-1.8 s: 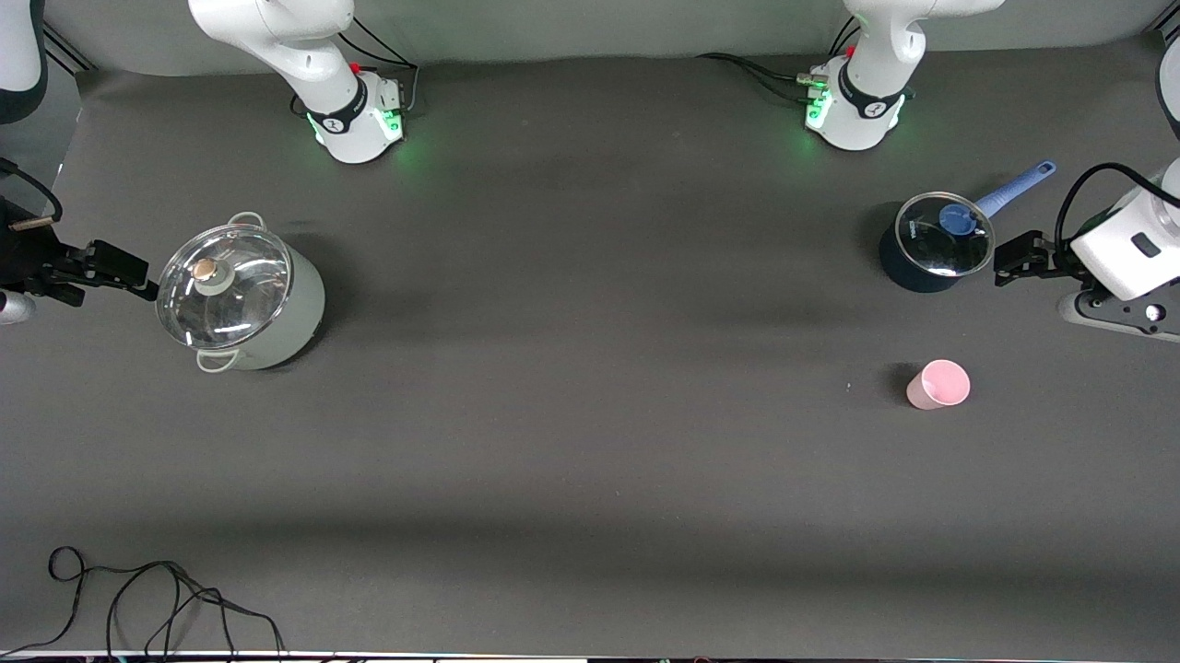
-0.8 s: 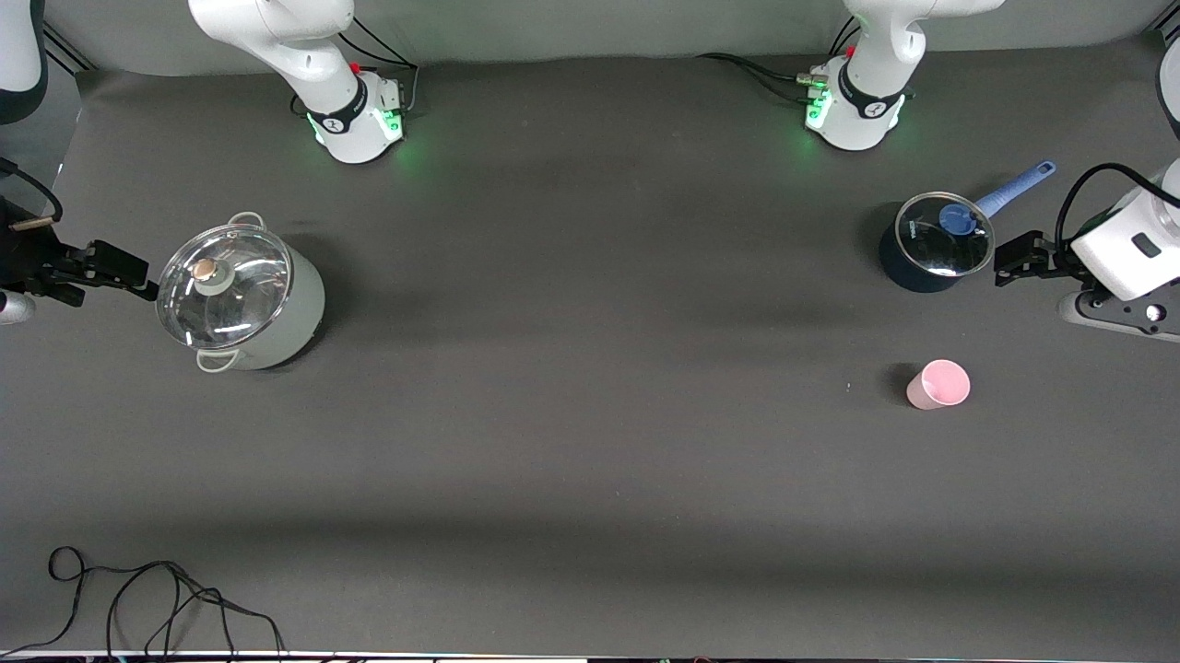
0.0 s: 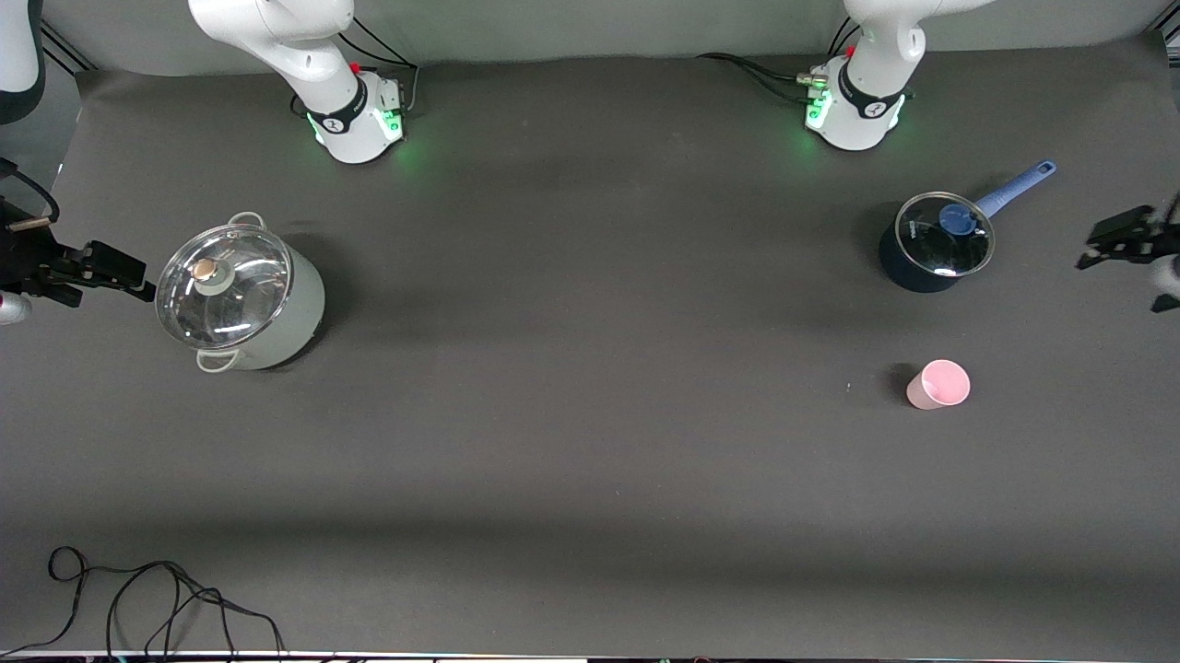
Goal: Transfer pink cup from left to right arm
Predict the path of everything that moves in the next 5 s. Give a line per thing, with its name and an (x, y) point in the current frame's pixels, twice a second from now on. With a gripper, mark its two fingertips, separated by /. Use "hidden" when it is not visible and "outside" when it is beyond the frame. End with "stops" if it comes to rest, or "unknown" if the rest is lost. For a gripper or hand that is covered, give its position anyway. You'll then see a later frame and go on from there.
robot's left gripper: (1084, 265)/(1153, 305) (1132, 278)/(1172, 338) (1112, 301)/(1131, 360) (1049, 335)/(1064, 390) (1001, 349)/(1017, 399) (982, 351)/(999, 399) (960, 353)/(975, 400) (942, 361)/(957, 408) (932, 371)/(948, 418) (922, 379)/(938, 425) (917, 384)/(928, 420)

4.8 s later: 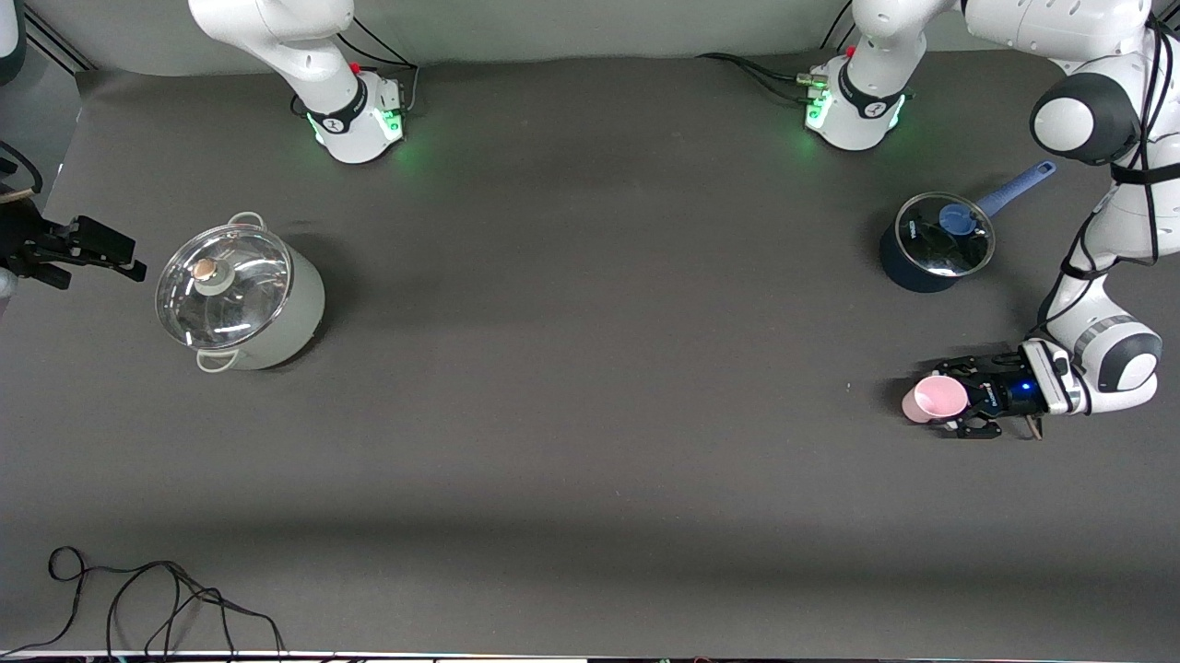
pink cup: (935, 400) (895, 405) (803, 418) (674, 451) (577, 444) (488, 415) (452, 393) (430, 373) (408, 352) stops
robot's left gripper: (918, 384)/(930, 420) (886, 385)/(894, 421) (787, 405)/(792, 443) (660, 437)/(668, 477) (561, 431)/(573, 472) (468, 405)/(486, 446) (412, 360)/(430, 402) (400, 349)/(419, 392) (392, 338)/(412, 381) stops
robot's right gripper: (71, 282)/(141, 275) (71, 282)/(141, 275) (71, 282)/(141, 275) (71, 282)/(141, 276) (84, 266)/(136, 292) (120, 257)/(154, 298) (153, 269)/(191, 309) (223, 270)/(266, 317) (302, 291)/(349, 339) (337, 304)/(386, 349) (351, 304)/(399, 348)

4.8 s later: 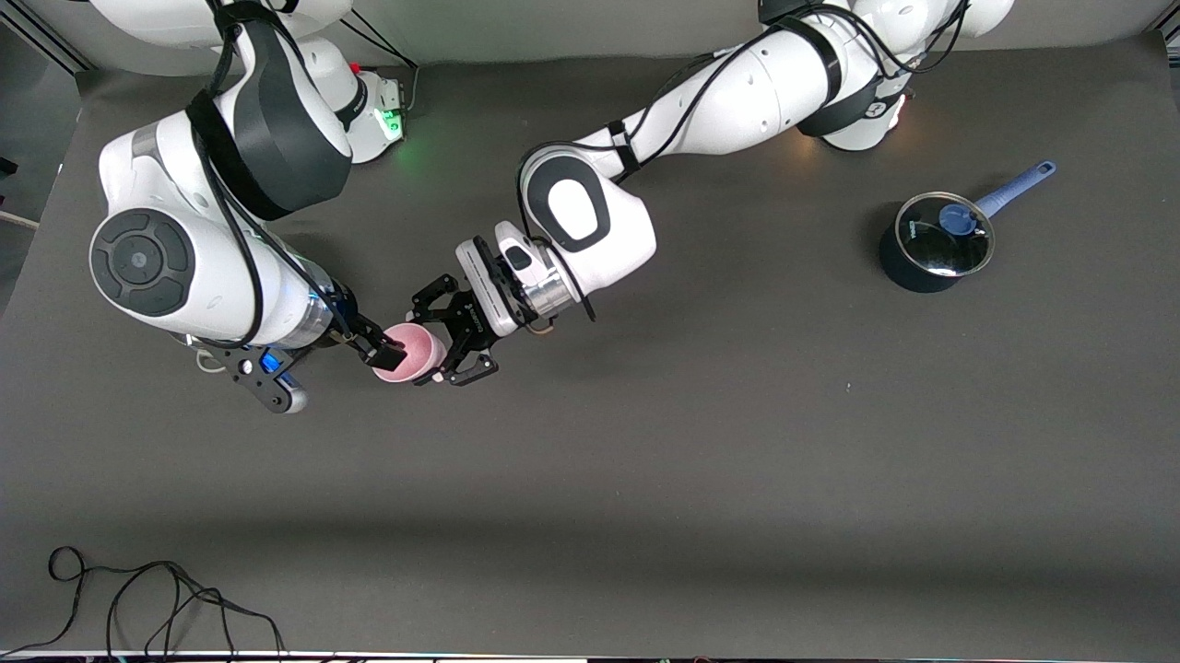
pink cup: (407, 352) (407, 352) (407, 352) (411, 355) (338, 404) (223, 425) (135, 431) (186, 450) (246, 471) (256, 476) (256, 478)
robot's left gripper: (393, 339)/(413, 382) (393, 339)/(413, 382) (392, 337)/(412, 381) (400, 337)/(426, 393) (437, 369)/(464, 424) (513, 391)/(528, 441) (589, 408)/(587, 458) (737, 329)/(717, 385) (828, 253)/(825, 318) (865, 236)/(920, 284) (875, 296)/(954, 294)
robot's right gripper: (348, 305)/(396, 348) (369, 319)/(396, 344) (387, 334)/(388, 335) (388, 335)/(389, 337) (335, 381)/(336, 382) (178, 418)/(179, 419) (85, 425)/(87, 425) (153, 452)/(155, 452) (220, 476)/(222, 476) (229, 482)/(233, 481) (209, 485)/(244, 479)

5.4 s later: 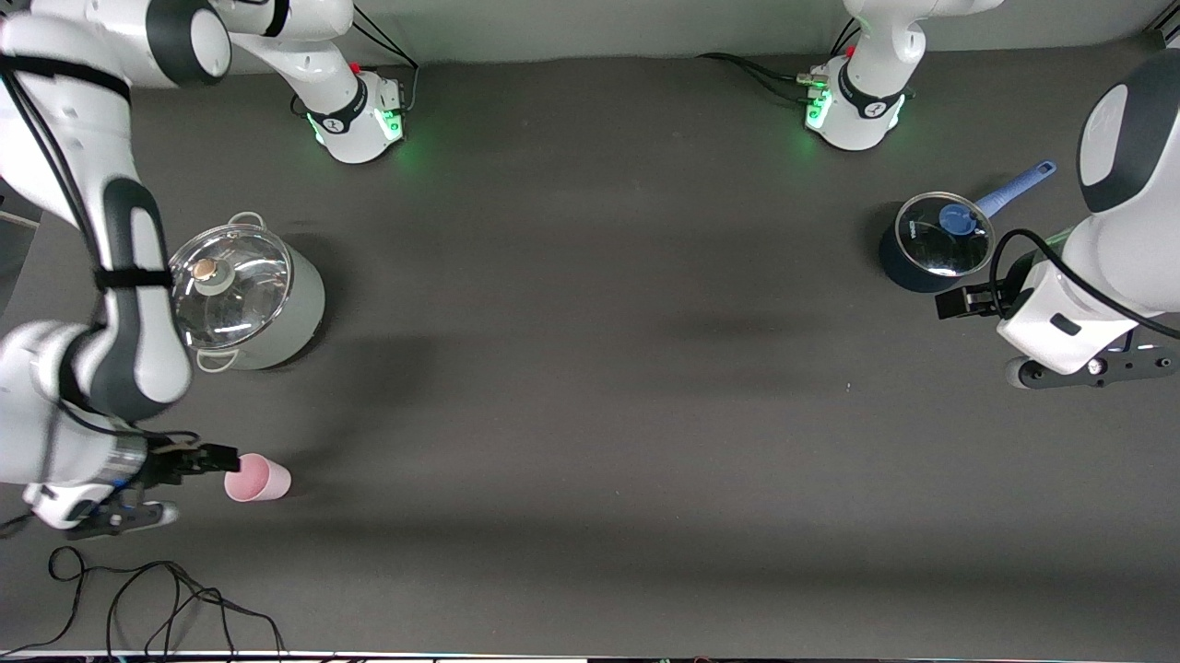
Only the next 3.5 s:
robot's left gripper: (951, 309)/(1031, 299) (980, 306)/(1062, 299) (990, 303)/(1070, 301) (975, 271)/(1051, 270) (991, 275)/(1068, 278) stops
robot's right gripper: (182, 477)/(236, 466) (74, 387)/(144, 374) (66, 345)/(137, 334) (63, 331)/(132, 323) (51, 323)/(122, 317) (52, 323)/(123, 317) (66, 326)/(138, 316) (80, 309)/(150, 299)

